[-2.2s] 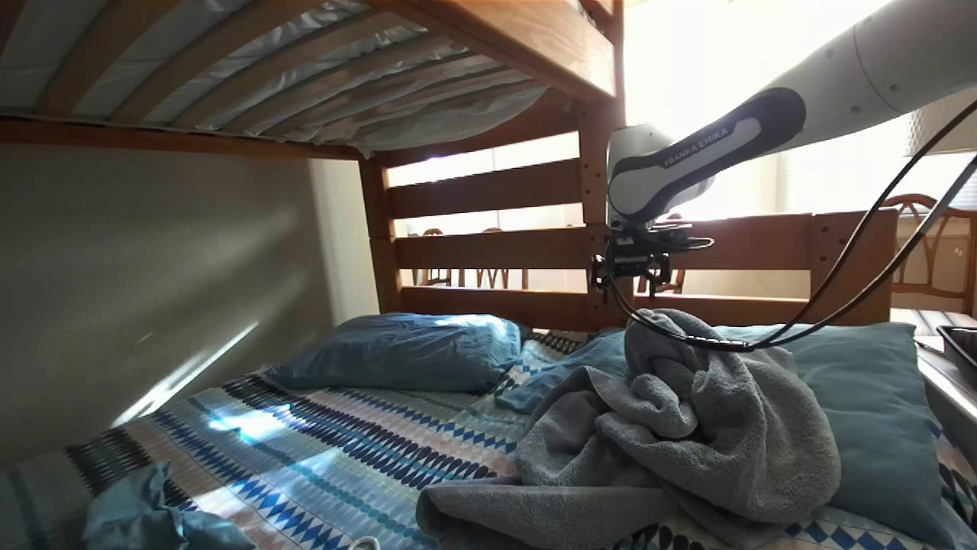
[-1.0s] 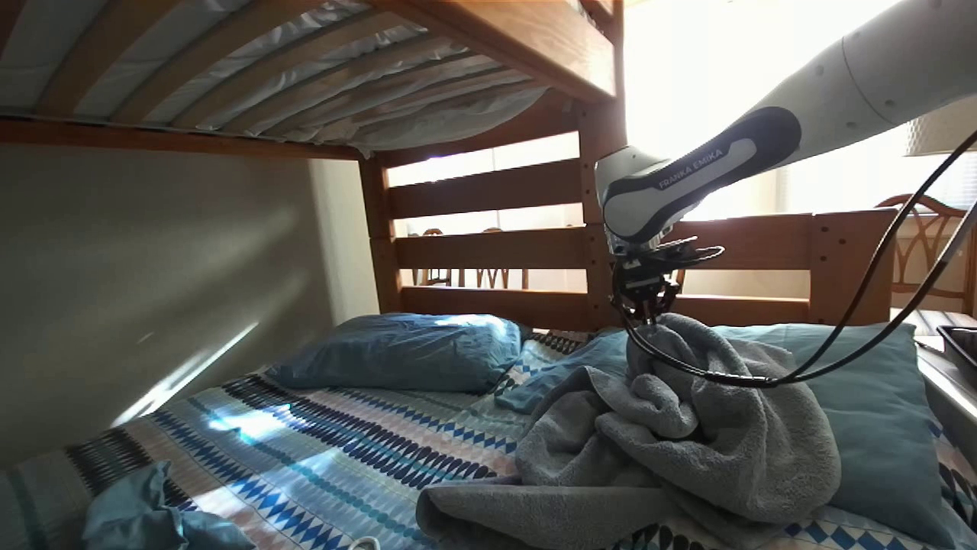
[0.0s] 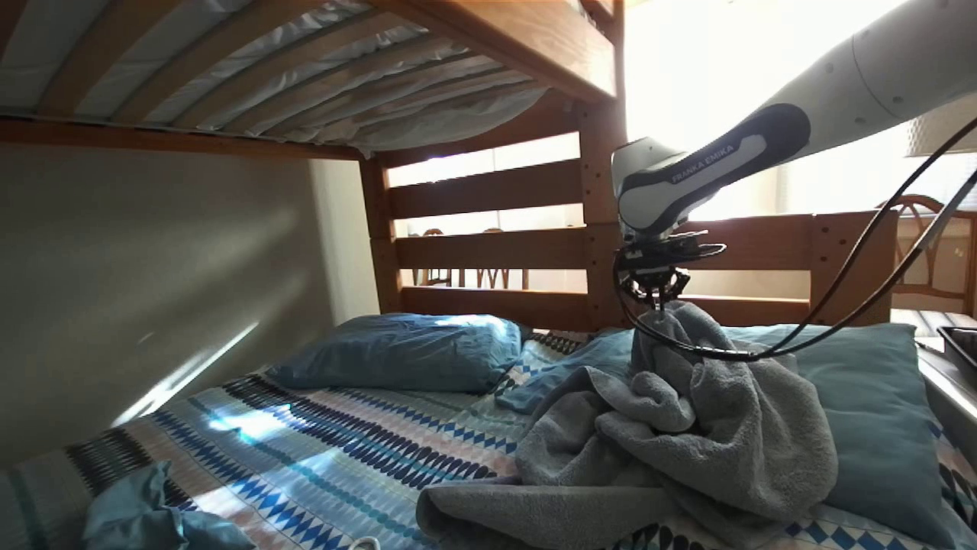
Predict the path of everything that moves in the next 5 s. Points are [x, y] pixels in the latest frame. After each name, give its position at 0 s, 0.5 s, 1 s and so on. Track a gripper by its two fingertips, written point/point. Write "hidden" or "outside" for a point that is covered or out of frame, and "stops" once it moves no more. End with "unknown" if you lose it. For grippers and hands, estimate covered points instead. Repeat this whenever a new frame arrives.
grey towel: [672, 438] [665, 431] [658, 421] [655, 418] [649, 426] [643, 434] stops
gripper: [662, 317]/[657, 317] [671, 274]/[667, 274] [700, 239]/[696, 238] [724, 217]/[721, 216] [734, 208]/[733, 206] [728, 221]/[724, 208] [688, 258]/[672, 241] [673, 296]/[647, 283] [672, 333]/[634, 325] [687, 351]/[649, 349] [682, 358]/[668, 358]

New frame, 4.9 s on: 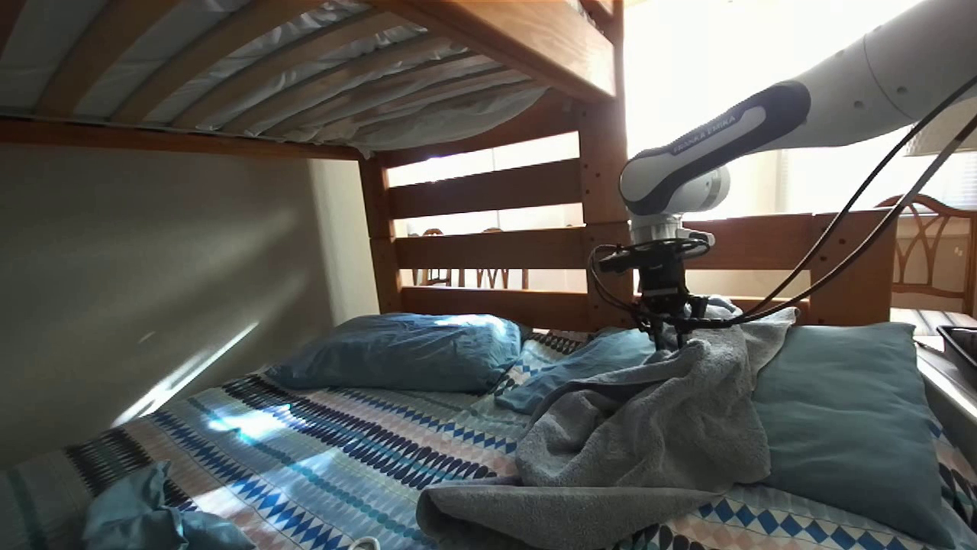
grey towel: [641, 437] [641, 436] [640, 428] [629, 422] [624, 423] stops
gripper: [685, 357]/[664, 357] [674, 349]/[672, 349] [634, 300]/[632, 300] [593, 256]/[591, 255] [582, 240]/[568, 232] [632, 256]/[602, 239] [677, 290]/[645, 276] [716, 329]/[691, 316] [700, 339]/[673, 324] [726, 350]/[695, 340] [735, 345]/[698, 339]

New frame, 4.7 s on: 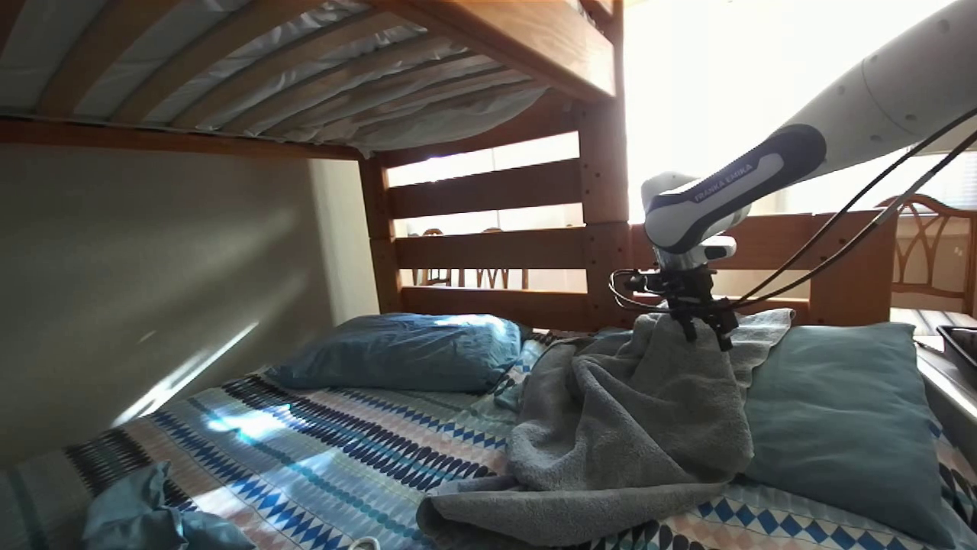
grey towel: [626, 429] [626, 429] [626, 429] [627, 431] [633, 428] [639, 425] [650, 420] [672, 413] [690, 409] [689, 418] [688, 419]
gripper: [726, 350]/[695, 340] [743, 338]/[701, 336] [728, 344]/[696, 339] [720, 350]/[712, 348] [725, 325]/[721, 323] [746, 308]/[743, 305] [783, 312]/[782, 309] [828, 299]/[828, 294] [851, 299]/[853, 280] [788, 308]/[790, 280] [740, 308]/[736, 280]

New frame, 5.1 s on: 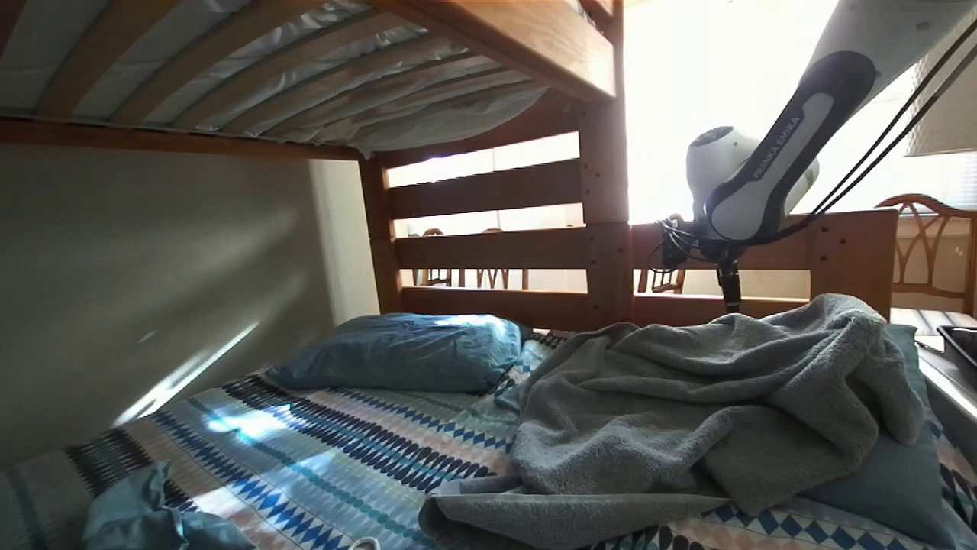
gripper: [732, 311]/[726, 283] [710, 316]/[694, 293] [715, 336]/[687, 320] [719, 342]/[686, 327] [713, 346]/[682, 330] [709, 344]/[693, 336] [701, 334]/[699, 333] [681, 287]/[679, 286] [694, 280]/[688, 276] [725, 288]/[704, 275] [749, 300]/[731, 281]

